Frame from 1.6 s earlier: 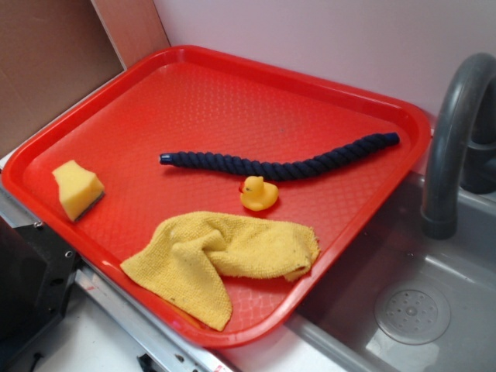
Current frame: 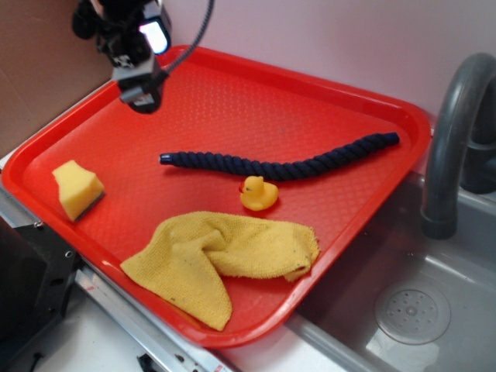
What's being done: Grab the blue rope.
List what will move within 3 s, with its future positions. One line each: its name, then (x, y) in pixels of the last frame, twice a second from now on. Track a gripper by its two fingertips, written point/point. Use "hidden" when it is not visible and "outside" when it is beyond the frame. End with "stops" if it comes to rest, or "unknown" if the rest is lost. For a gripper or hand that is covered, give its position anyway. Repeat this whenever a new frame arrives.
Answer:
blue rope: (285, 171) (285, 171) (285, 171) (285, 171) (267, 146) (221, 81) (175, 17)
robot's right gripper: (166, 46)/(162, 88) (213, 85)/(209, 128) (227, 124)/(216, 166) (230, 144)/(215, 185) (230, 153)/(221, 177) (192, 120)/(194, 136) (128, 22)/(143, 30)

